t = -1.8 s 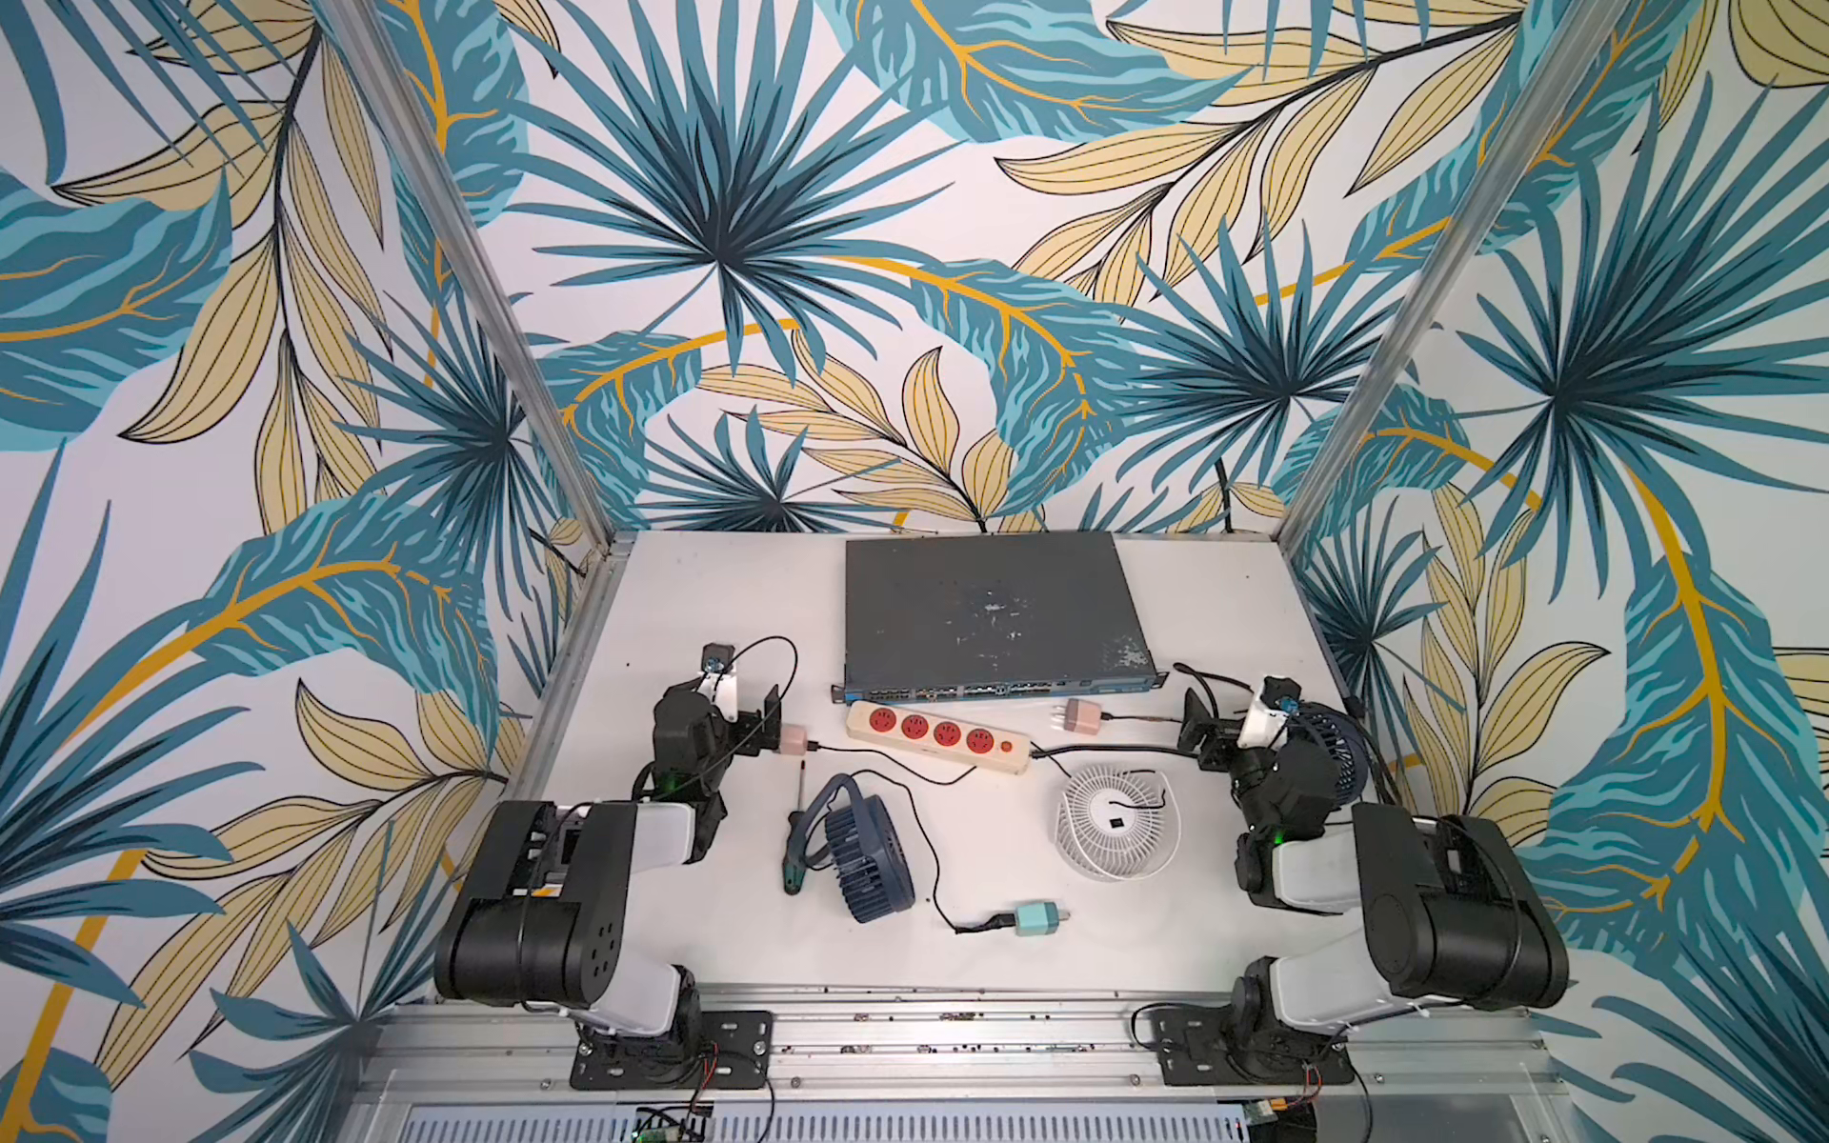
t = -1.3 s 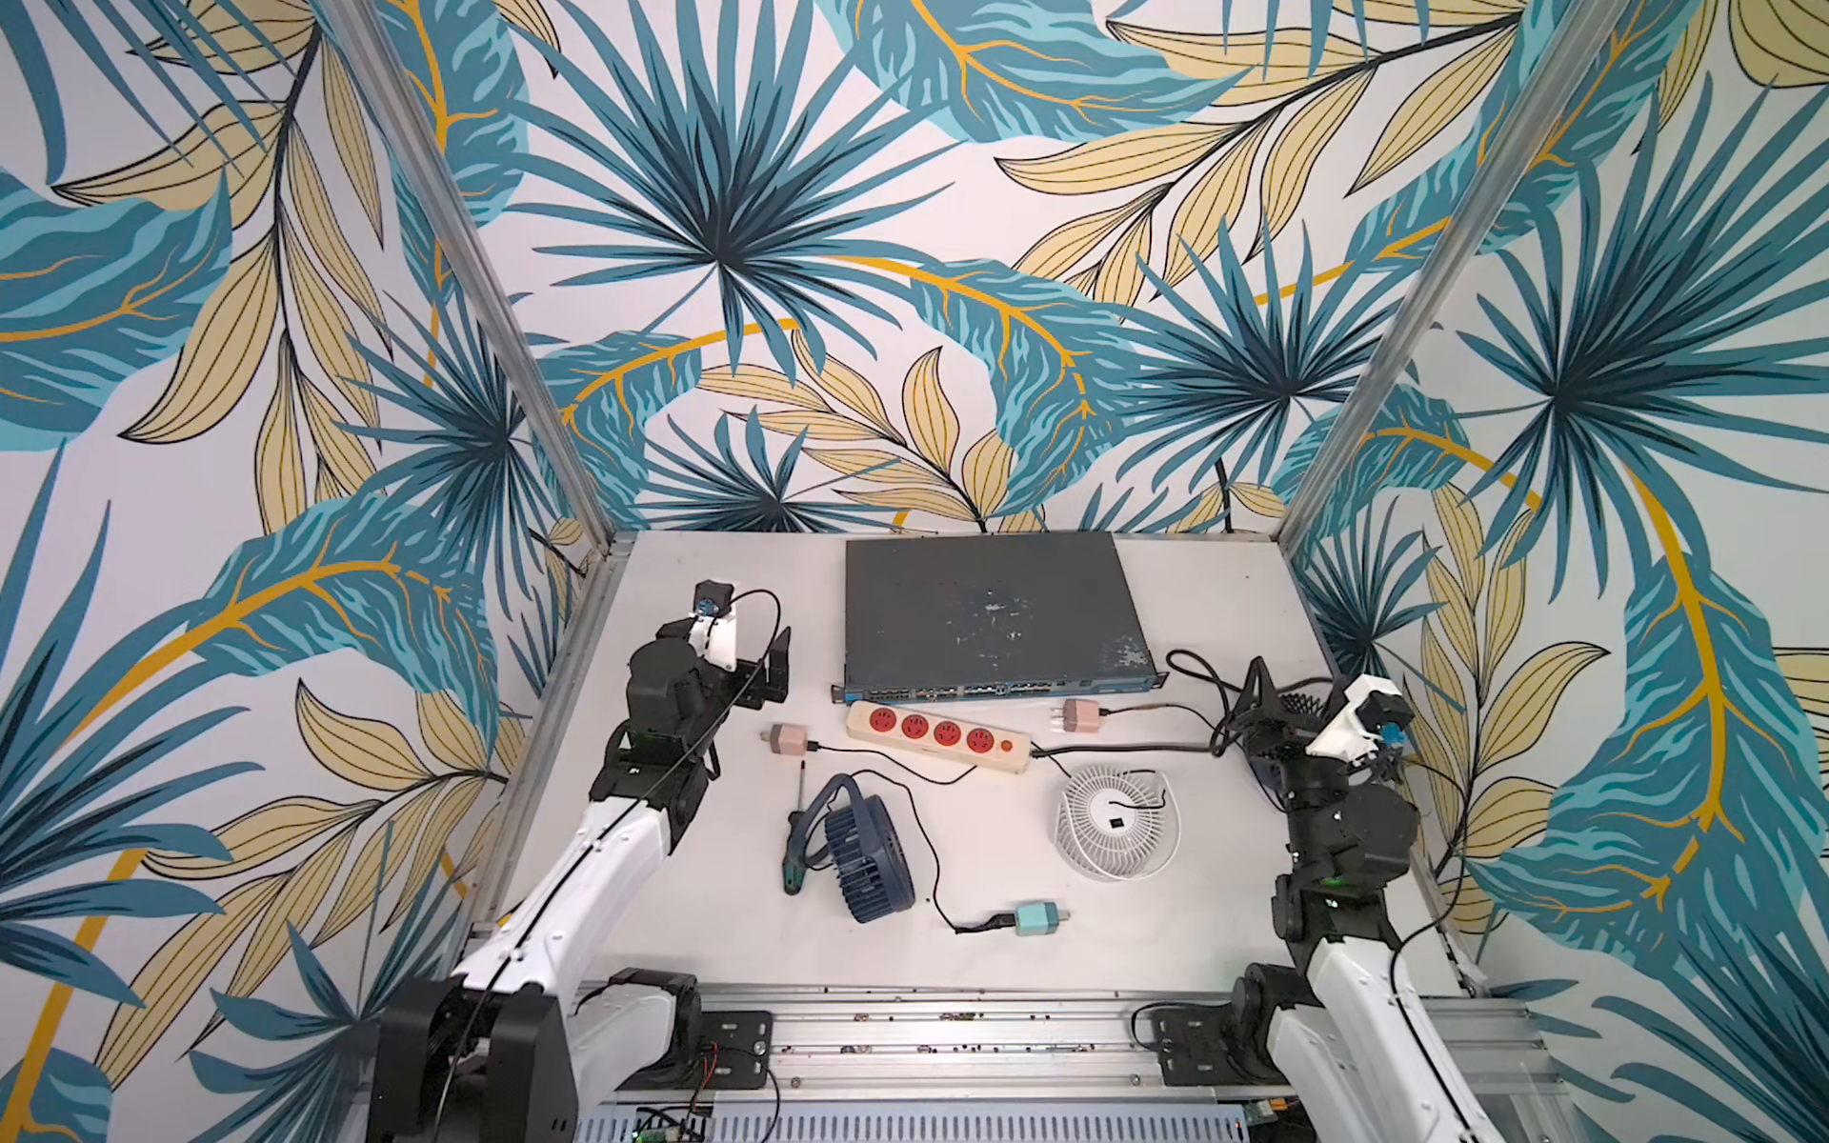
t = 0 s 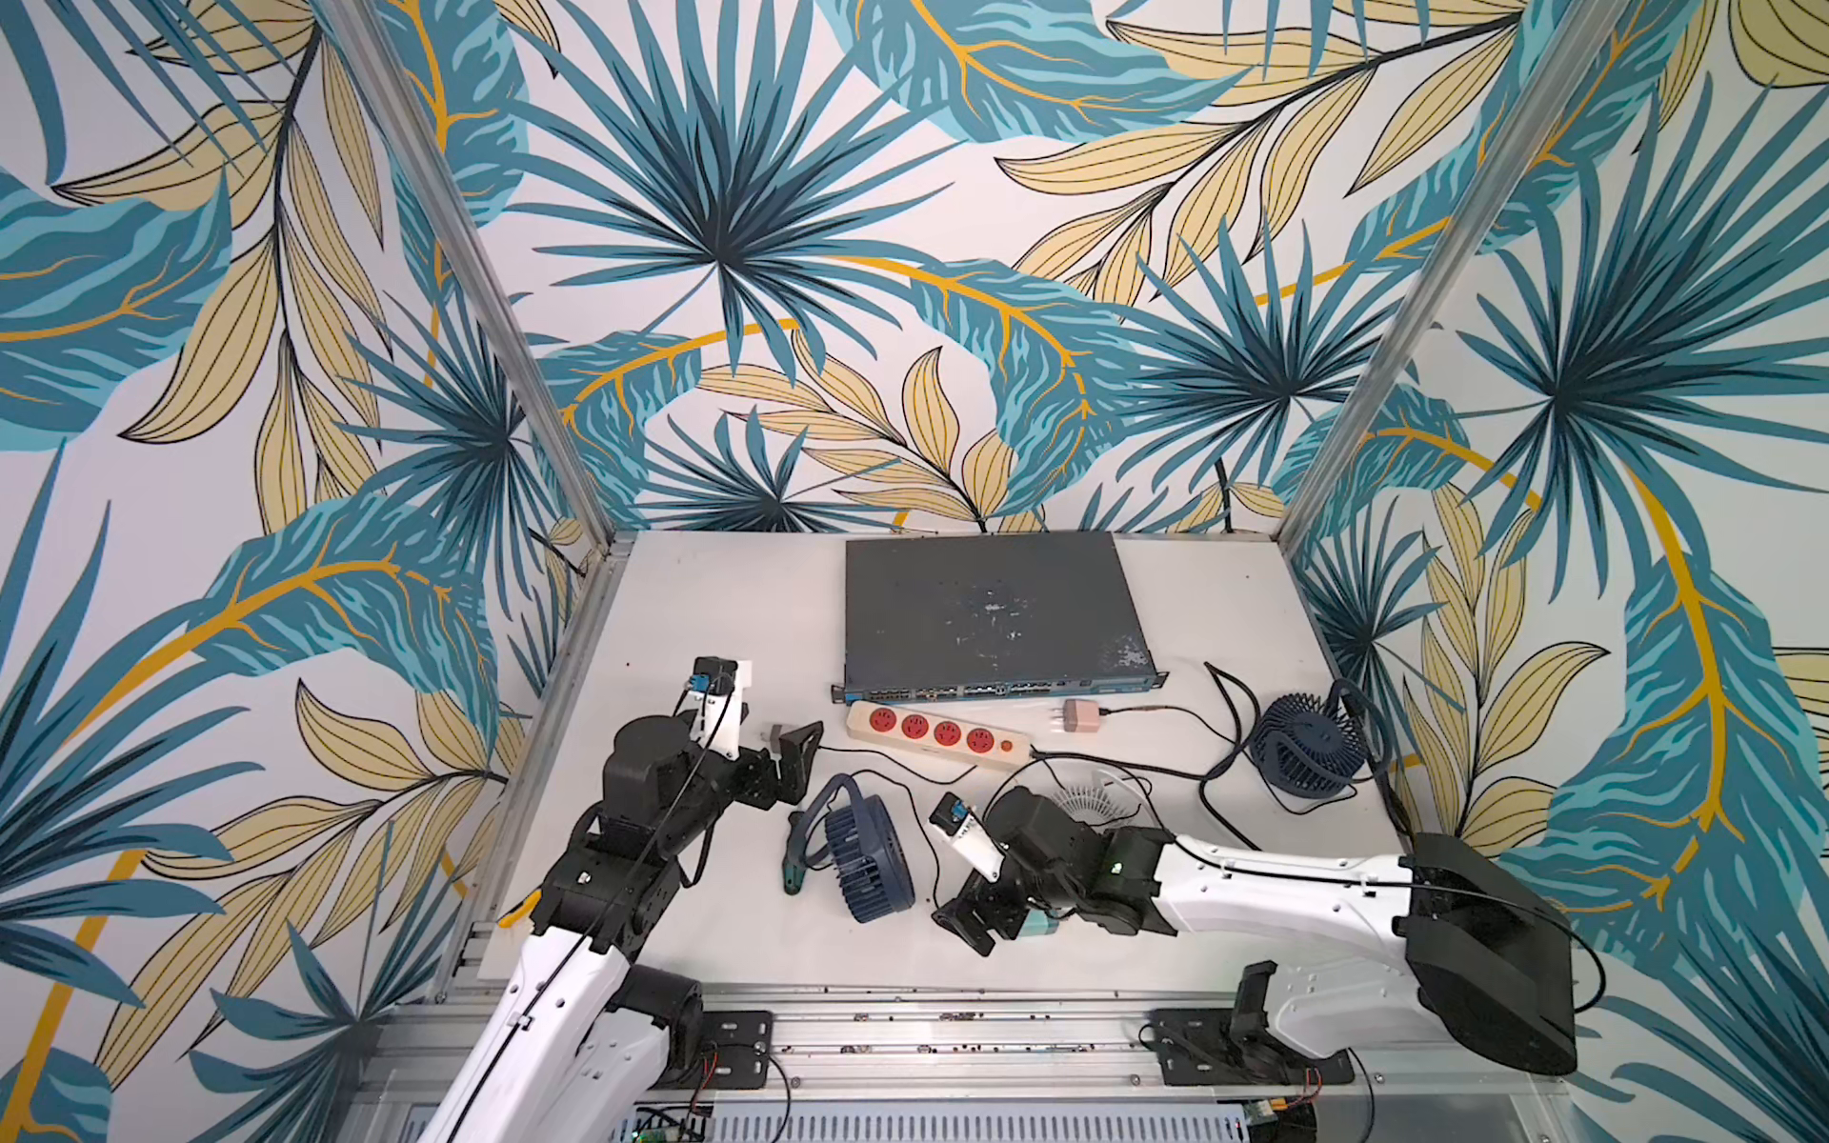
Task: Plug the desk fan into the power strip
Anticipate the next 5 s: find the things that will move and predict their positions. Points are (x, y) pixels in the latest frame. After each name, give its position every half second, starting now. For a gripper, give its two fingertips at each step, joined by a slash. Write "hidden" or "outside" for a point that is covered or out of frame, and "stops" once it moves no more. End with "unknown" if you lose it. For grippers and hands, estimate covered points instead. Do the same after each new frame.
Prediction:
teal plug adapter: (1034, 917) hidden (965, 780) (965, 693) (958, 709) (964, 712) (969, 714) (948, 711) stops
robot's left gripper: (750, 710)/(821, 728) (753, 712)/(823, 731) (814, 667)/(873, 713) (904, 671)/(955, 725) (936, 680)/(971, 741) (953, 703)/(970, 742) (954, 717)/(963, 735) (928, 717)/(942, 734) stops
robot's right gripper: (936, 919)/(973, 853) (941, 898)/(948, 885) (976, 696)/(977, 695) (958, 609)/(958, 608) (948, 641)/(948, 640) (950, 639)/(950, 639) (967, 634)/(967, 633) (964, 652)/(1002, 620) (932, 711)/(975, 685) (911, 717)/(952, 695) (923, 717)/(947, 704)

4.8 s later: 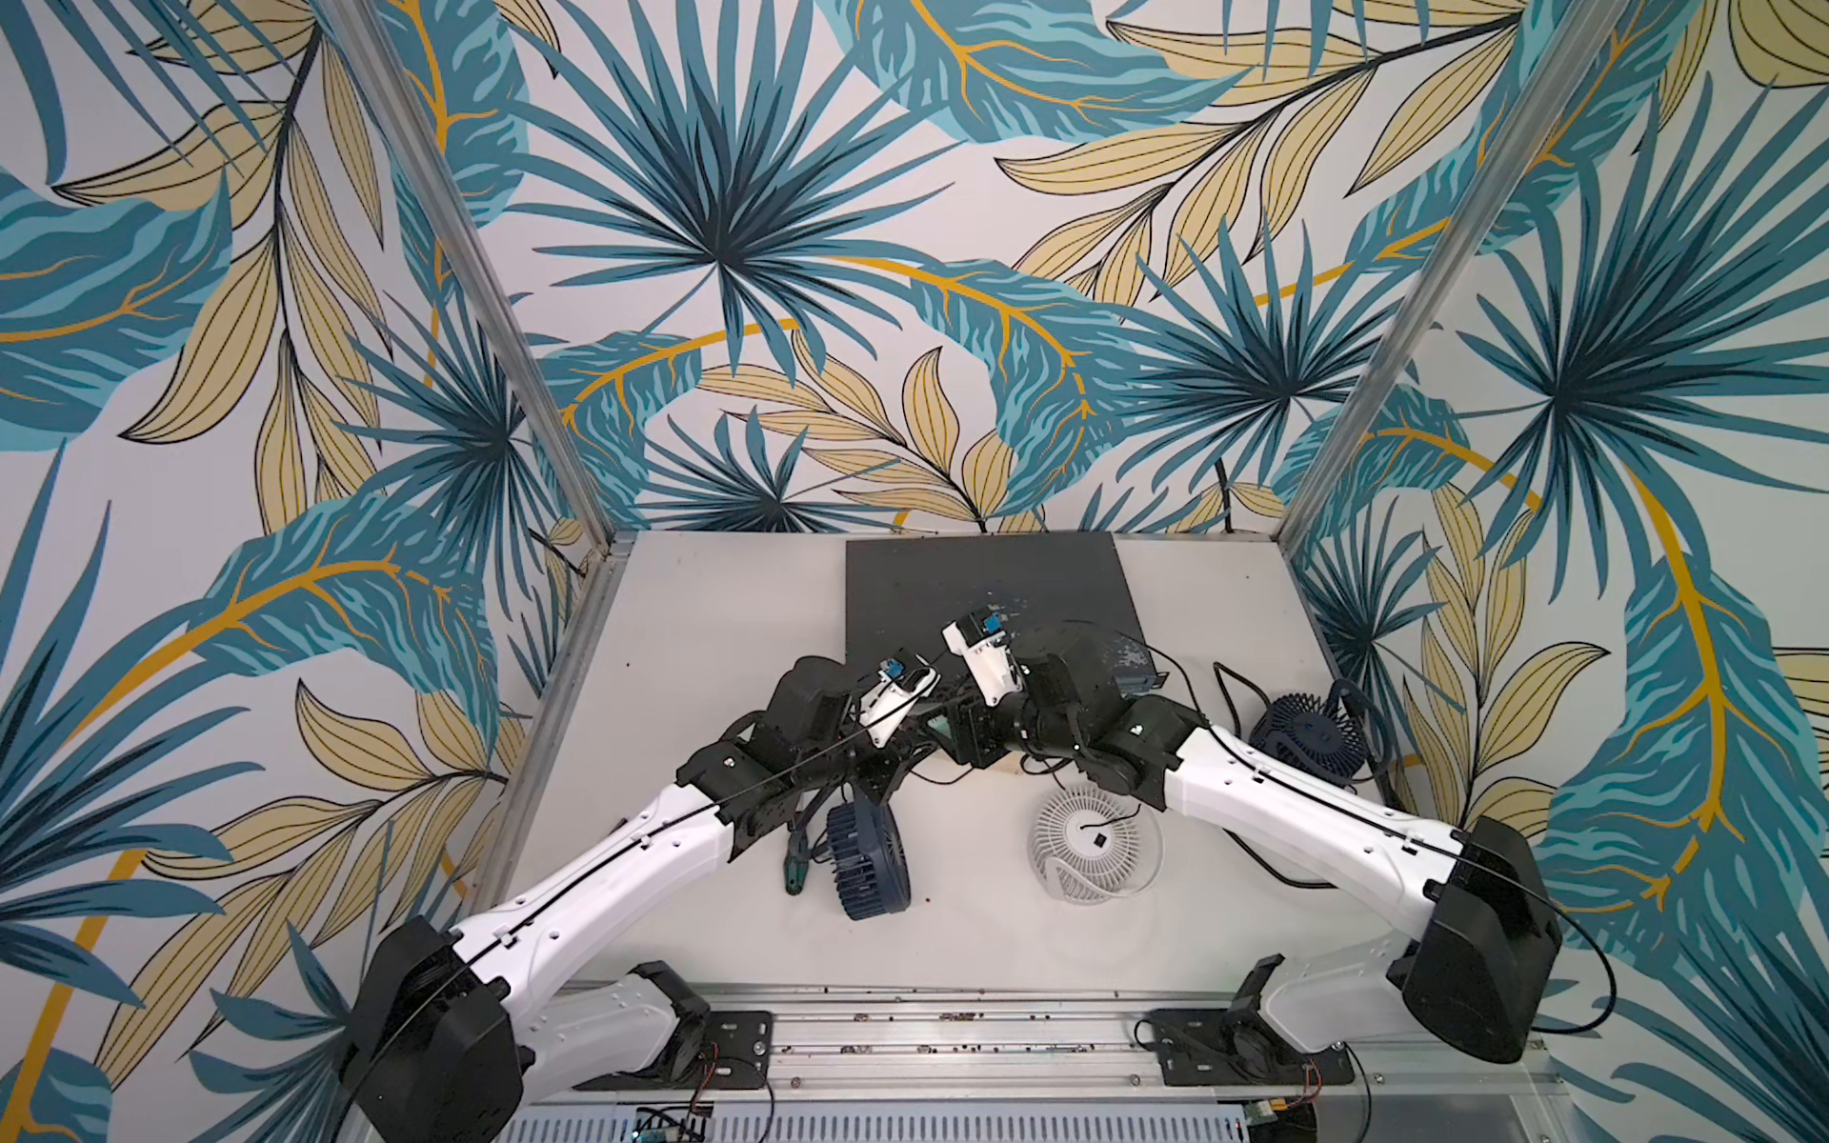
teal plug adapter: (943, 729) (963, 700) (1049, 680) (1052, 682) (1043, 696) (1032, 714) (1027, 719) stops
robot's left gripper: (920, 728)/(935, 744) (868, 680)/(931, 725) (792, 683)/(856, 682) (819, 699)/(878, 694) (870, 728)/(921, 727) (881, 745)/(926, 744) stops
robot's right gripper: (920, 721)/(948, 706) (950, 684)/(977, 672) (1044, 658)/(1073, 659) (1048, 672)/(1075, 675) (1043, 678)/(1069, 683) (1028, 707)/(1054, 713) (1026, 712)/(1052, 718) stops

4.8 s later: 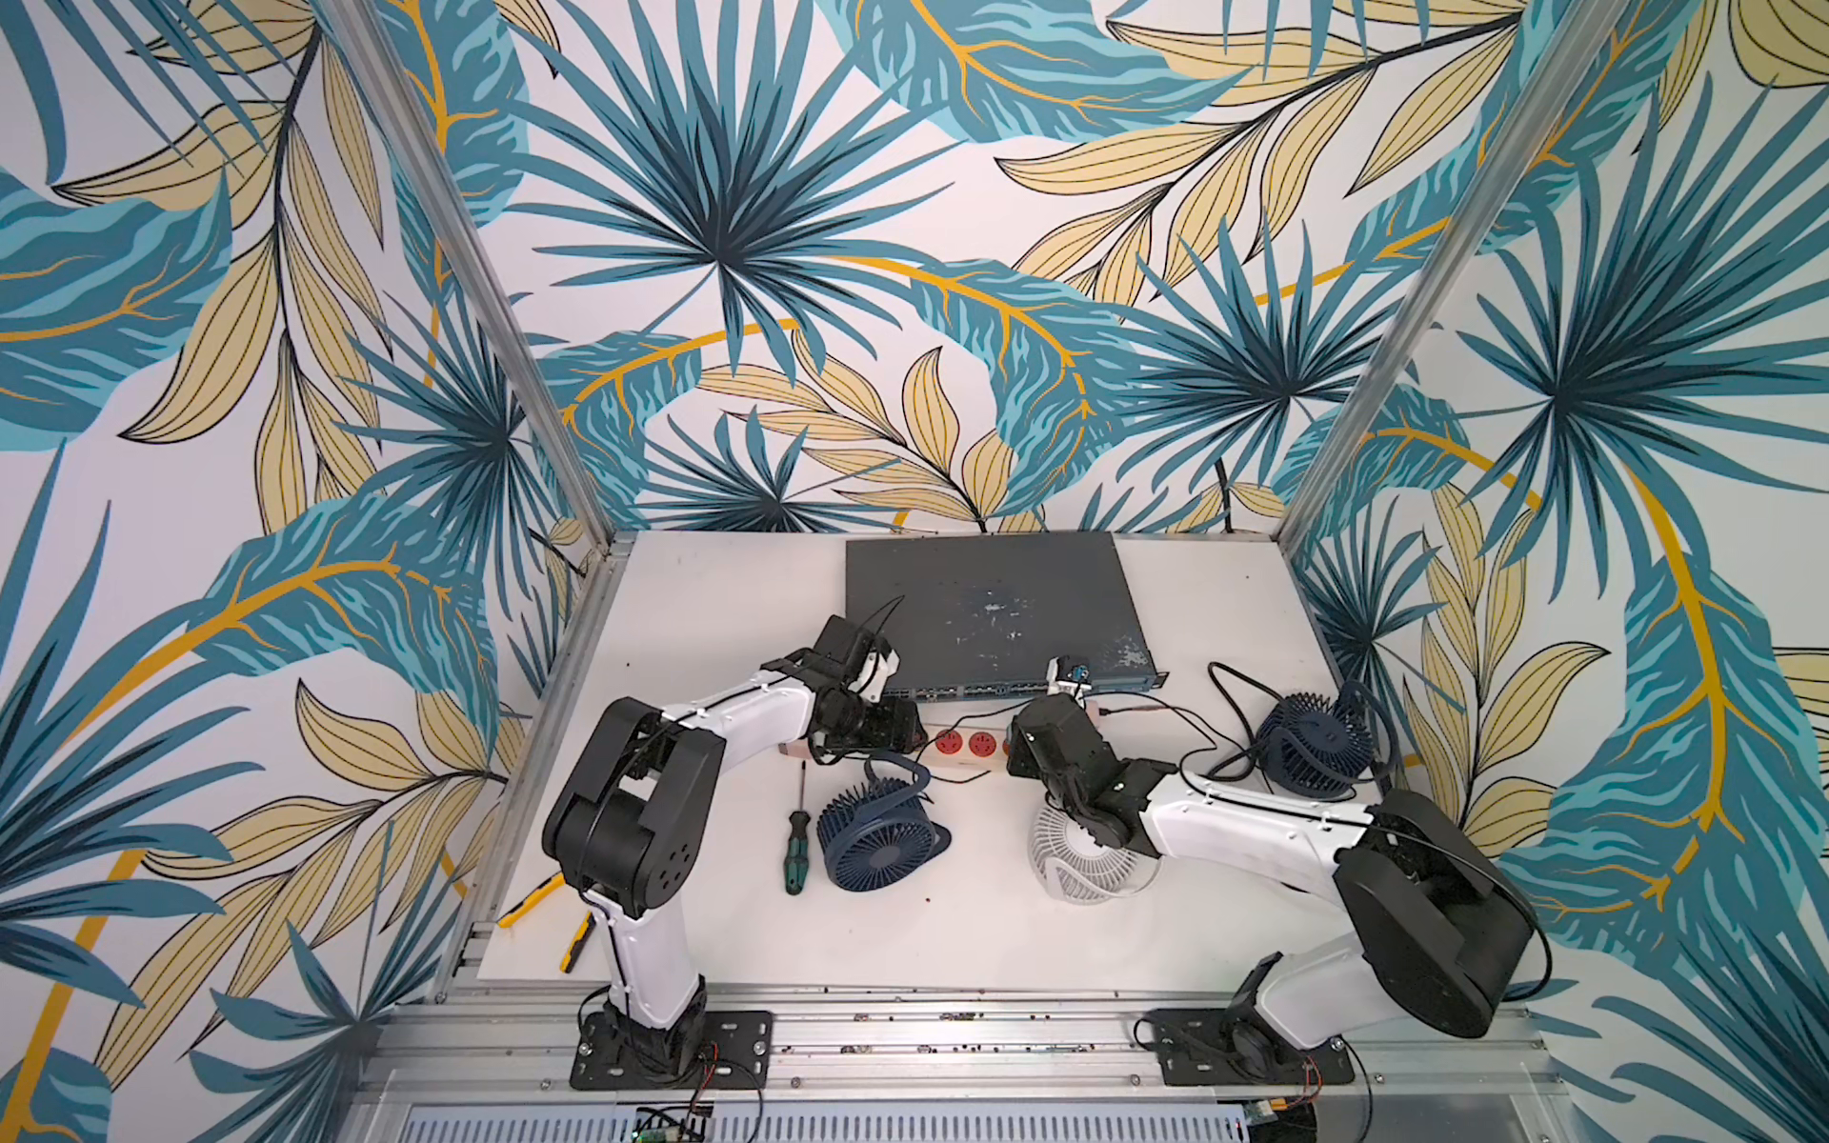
robot's left gripper: (881, 743)/(926, 742) (880, 744)/(925, 744) (878, 744)/(923, 743) (879, 742)/(923, 742) (878, 744)/(921, 744) (877, 744)/(920, 743) (868, 725)/(918, 726) (760, 708)/(832, 692) (743, 773)/(799, 730) (781, 756)/(817, 720) (797, 731)/(811, 717)
robot's right gripper: (1016, 721)/(1045, 725) (1010, 712)/(1039, 715) (1009, 718)/(1038, 722) (1009, 723)/(1038, 727) (1005, 723)/(1035, 727) (1001, 732)/(1031, 735) (999, 732)/(1028, 736) (986, 748)/(1059, 747) (1037, 712)/(1102, 713) stops

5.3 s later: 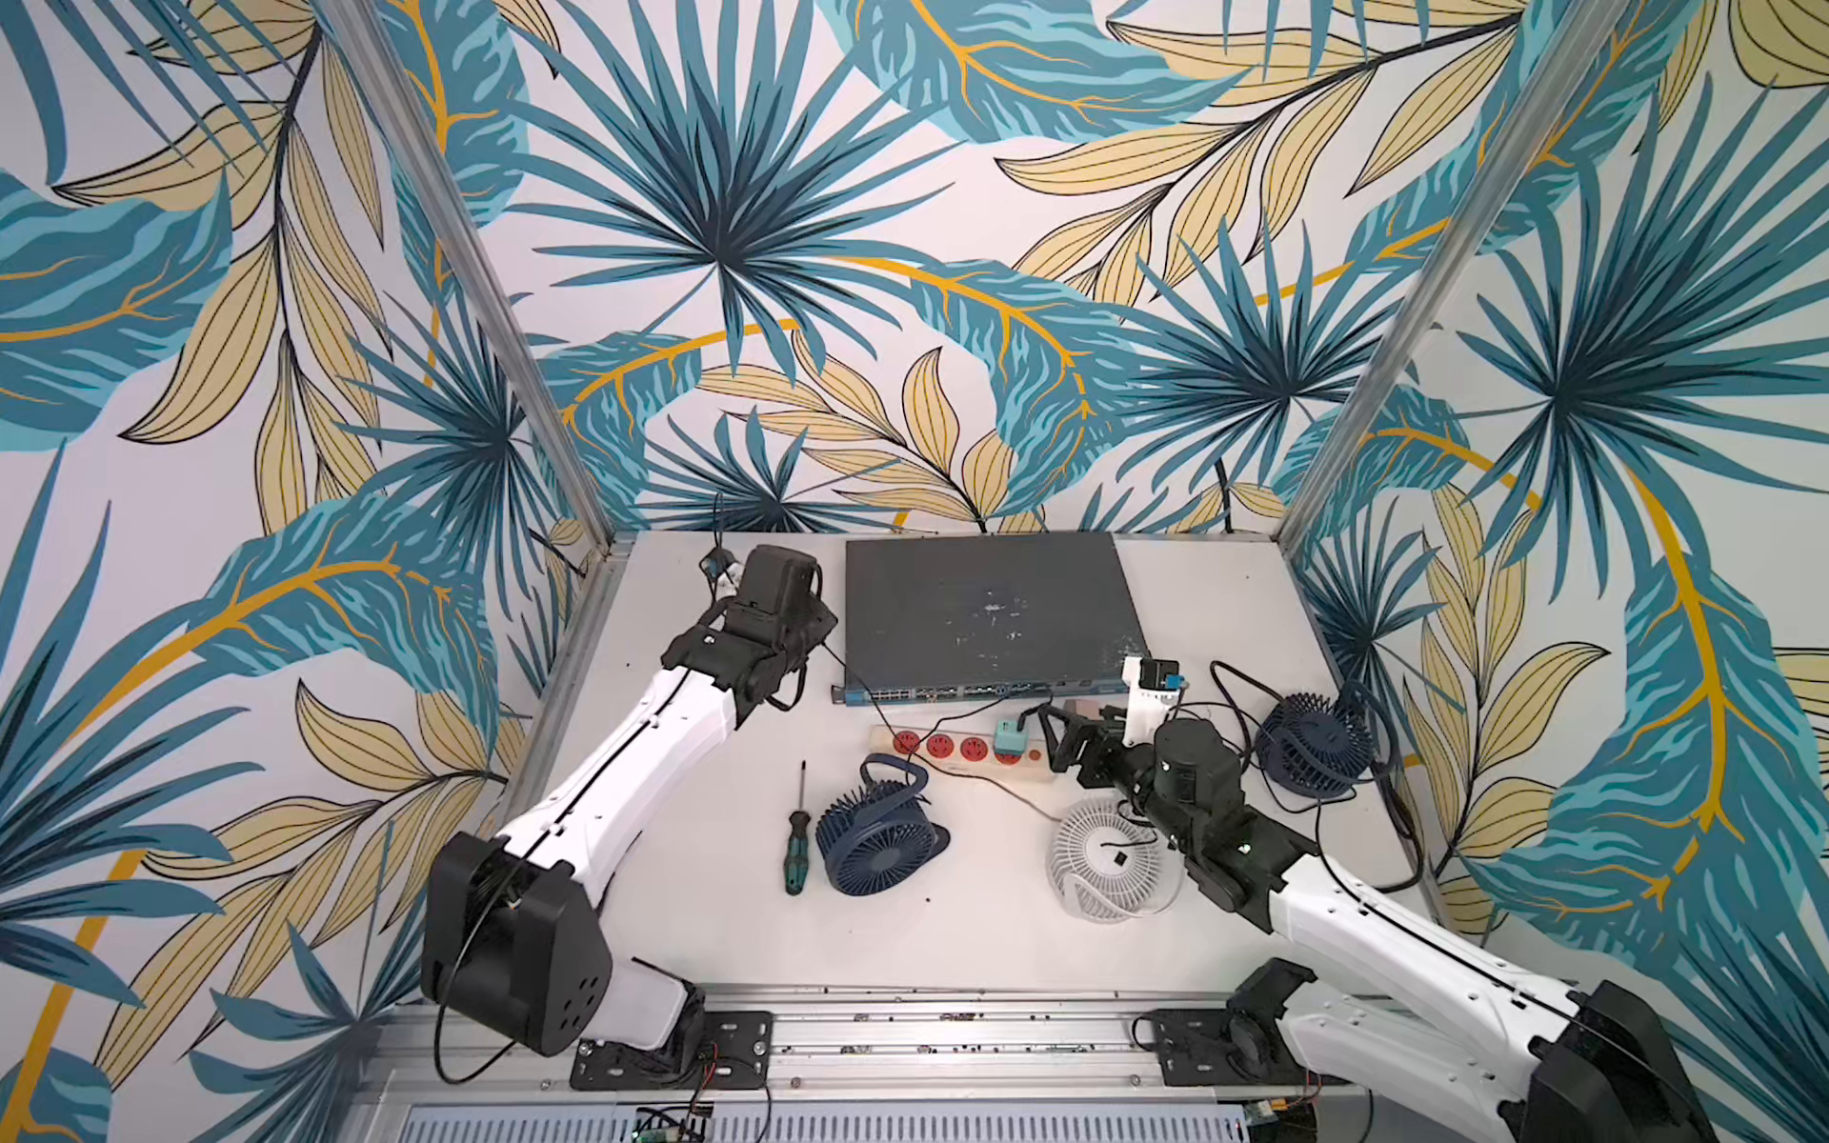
pink plug adapter: hidden hidden hidden hidden (892, 700) (897, 697) (905, 694) (914, 694) (935, 692) (974, 696) (984, 707)
robot's left gripper: (794, 622)/(809, 607) (835, 562)/(853, 550) (841, 624)/(860, 613) (862, 687)/(880, 678) (889, 710)/(905, 698) (904, 708)/(916, 692) (907, 697)/(918, 680) (903, 690)/(913, 672) (840, 722)/(900, 686) (894, 690)/(950, 744) (920, 701)/(953, 783)
robot's right gripper: (1042, 708)/(1103, 709) (1032, 676)/(1087, 672) (1008, 692)/(1048, 680) (974, 768)/(1002, 756) (953, 733)/(983, 720) (920, 711)/(954, 700) (896, 695)/(929, 686) (889, 688)/(911, 683) (930, 704)/(952, 701) (969, 712)/(989, 709) (970, 740)/(989, 736)

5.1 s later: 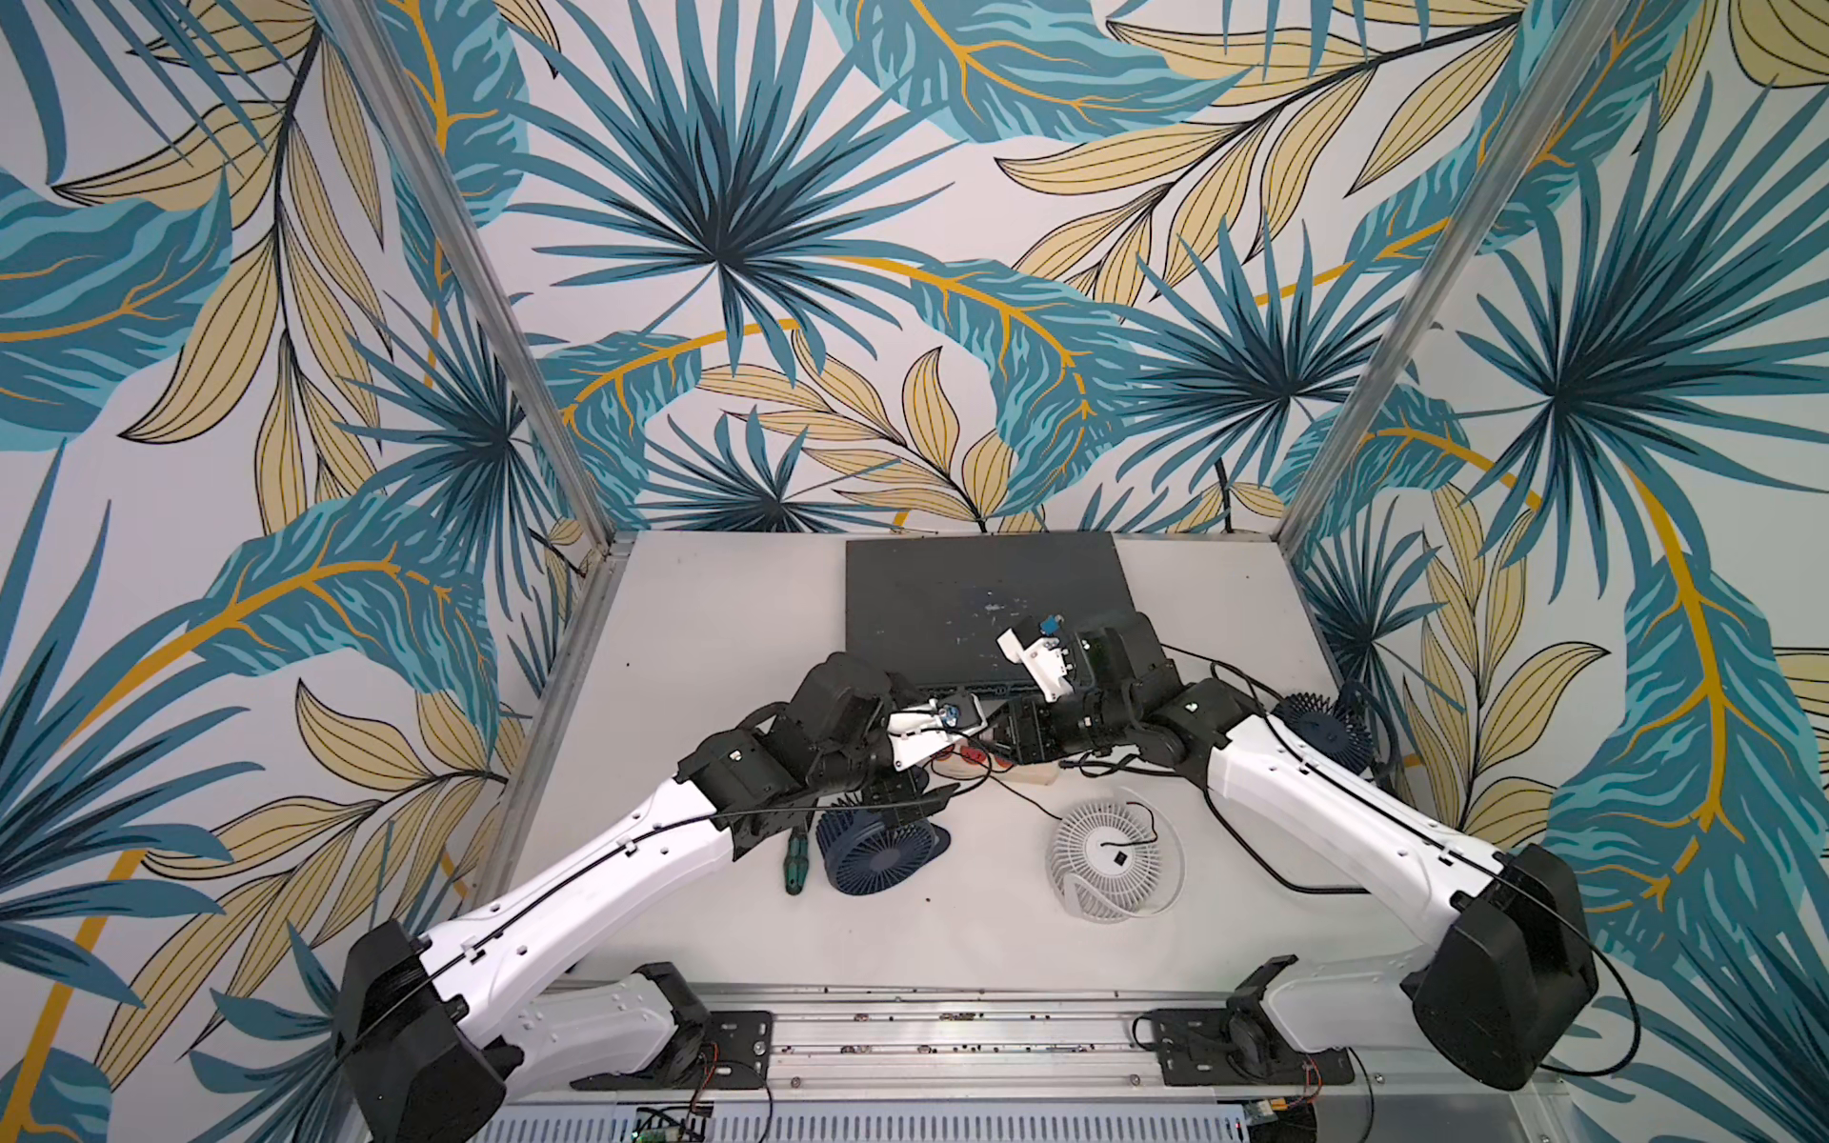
pink plug adapter: (986, 709) (980, 709) (979, 709) (977, 709) (977, 709) (980, 711) (967, 709) (956, 713) (946, 719) (940, 723) hidden
robot's left gripper: (927, 704)/(955, 786) (953, 728)/(966, 768) (955, 740)/(964, 762) (950, 727)/(961, 747) (954, 726)/(965, 746) (930, 694)/(968, 739) (842, 691)/(897, 687) (853, 733)/(902, 725) (860, 744)/(904, 736) stops
robot's right gripper: (969, 738)/(988, 734) (960, 746)/(977, 744) (957, 734)/(983, 732) (958, 721)/(983, 723) (953, 719)/(973, 720) (957, 715)/(978, 715) (965, 696)/(992, 700) (948, 712)/(976, 717) (940, 718)/(967, 723) stops

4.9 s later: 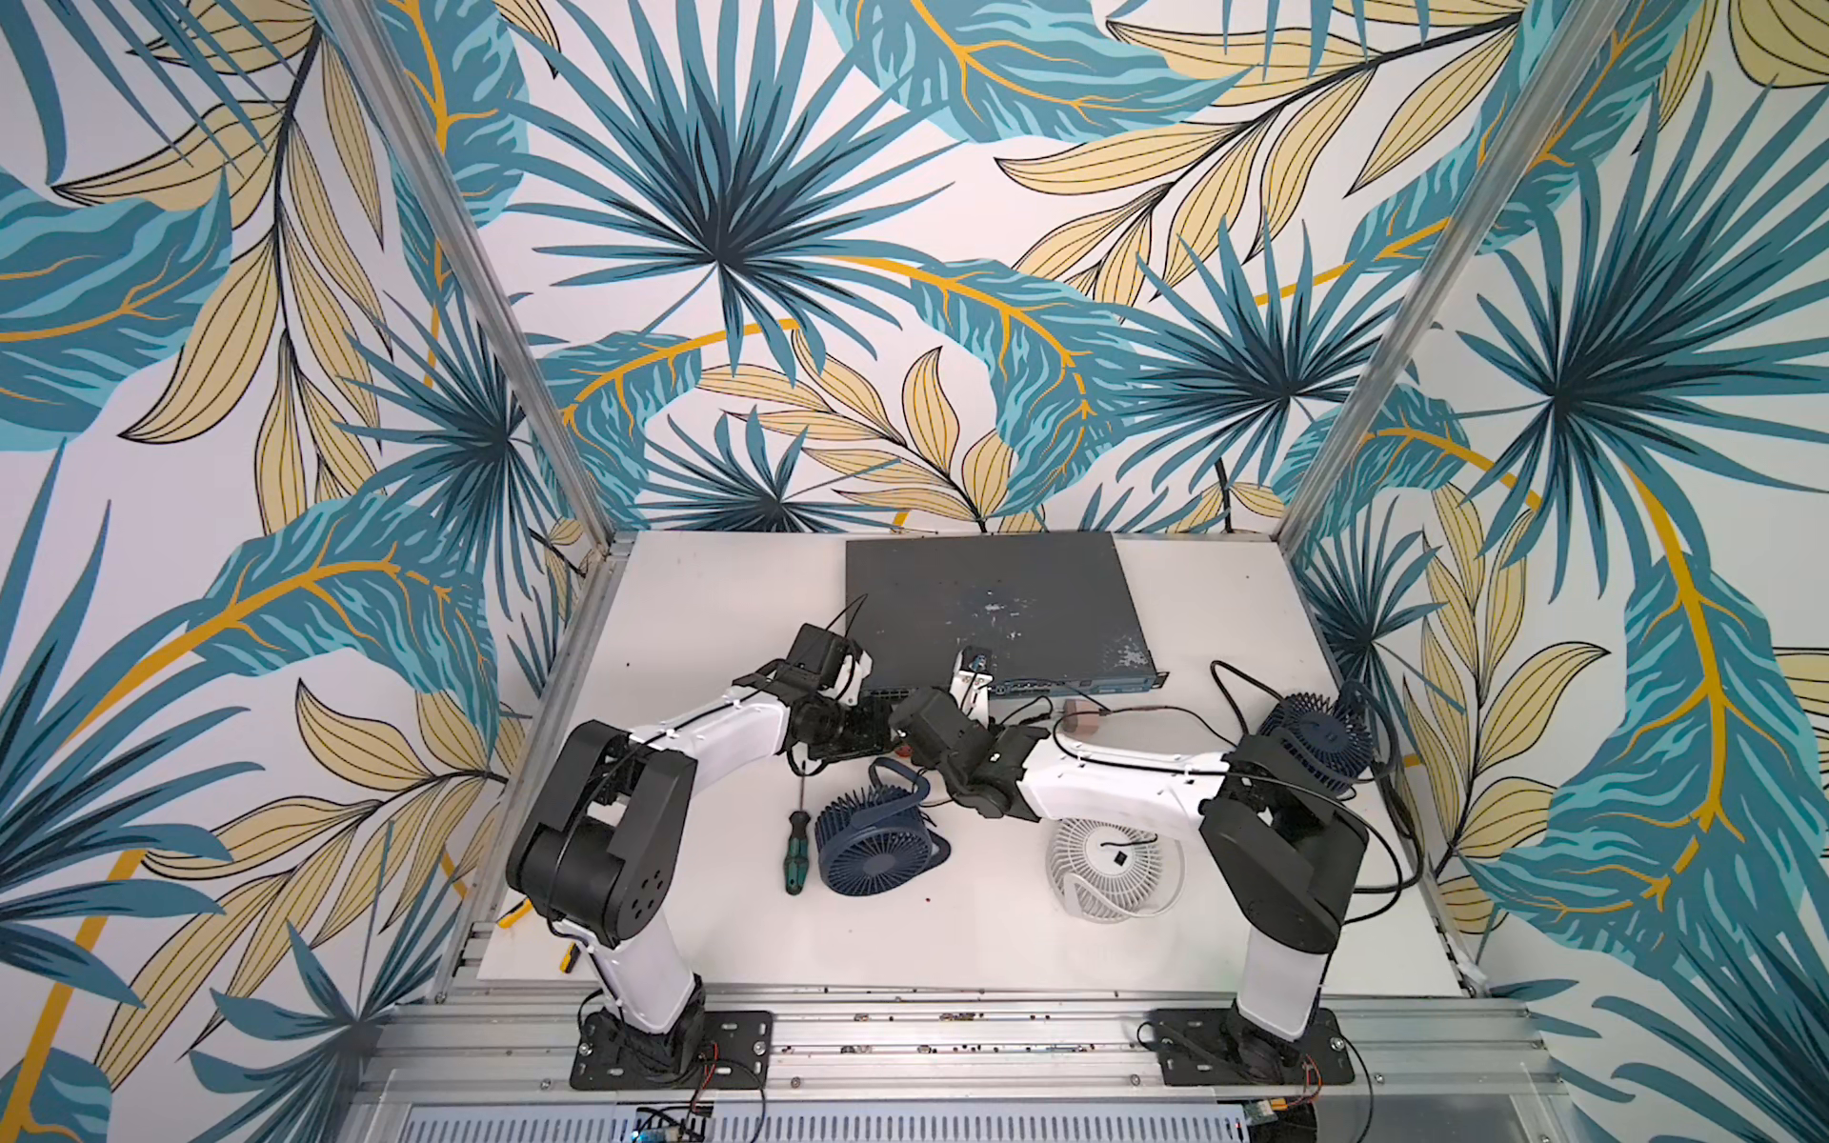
cream power strip with red sockets: (960, 749) (956, 749) (950, 749) (951, 749) (977, 749) (998, 749) stops
robot's left gripper: (869, 746)/(904, 739) (868, 748)/(901, 741) (867, 748)/(898, 741) (871, 758)/(899, 750) (886, 763)/(914, 756) (912, 769)/(941, 765) (914, 767)/(941, 763) (916, 767)/(941, 764) (919, 764)/(943, 761) (921, 720)/(955, 735) (940, 712)/(968, 742)
robot's right gripper: (931, 720)/(960, 725) (931, 717)/(960, 722) (927, 716)/(956, 720) (930, 720)/(959, 726) (949, 717)/(978, 722) (974, 712)/(1003, 716) (977, 716)/(1006, 722) (980, 714)/(1009, 720) (983, 710)/(1011, 718) (980, 710)/(1009, 715) (974, 683)/(1002, 687)

